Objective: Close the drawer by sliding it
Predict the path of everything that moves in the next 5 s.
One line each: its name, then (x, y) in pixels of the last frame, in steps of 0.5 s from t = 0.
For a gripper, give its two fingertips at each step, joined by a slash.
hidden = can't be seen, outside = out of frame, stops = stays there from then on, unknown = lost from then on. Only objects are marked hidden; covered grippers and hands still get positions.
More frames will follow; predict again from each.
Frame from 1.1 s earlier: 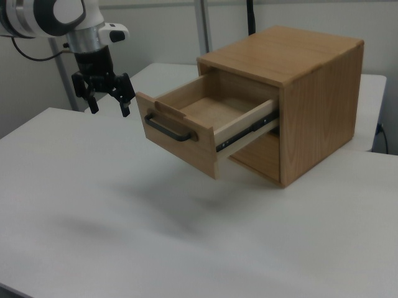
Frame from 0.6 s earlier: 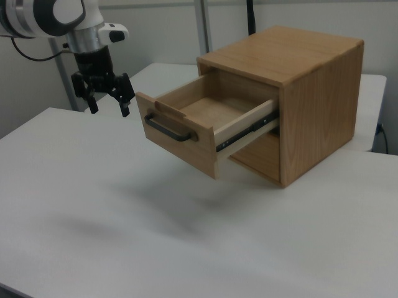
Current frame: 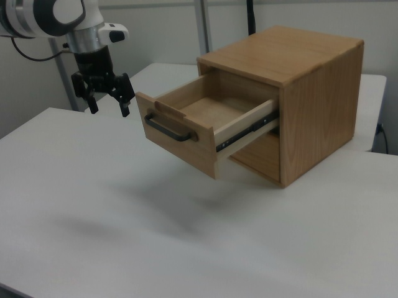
wooden drawer with black handle: (208, 119) (208, 119) (208, 119) (209, 119) (210, 118) (219, 113) (235, 104) (250, 96) (263, 89) stops
gripper: (126, 115)/(98, 112) (126, 117)/(97, 114) (140, 122)/(111, 118) (144, 132)/(129, 126) (151, 134)/(151, 134) (166, 131)/(166, 130) (192, 126)/(192, 126) (212, 114)/(212, 114) (230, 106)/(230, 106) (233, 105)/(232, 105) (197, 103)/(197, 103)

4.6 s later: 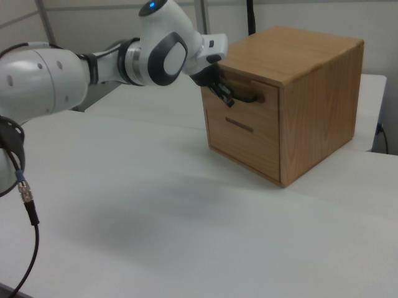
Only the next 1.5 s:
gripper: (231, 105)/(231, 104) (183, 104)/(183, 104) (137, 111)/(129, 107) (125, 115)/(103, 109)

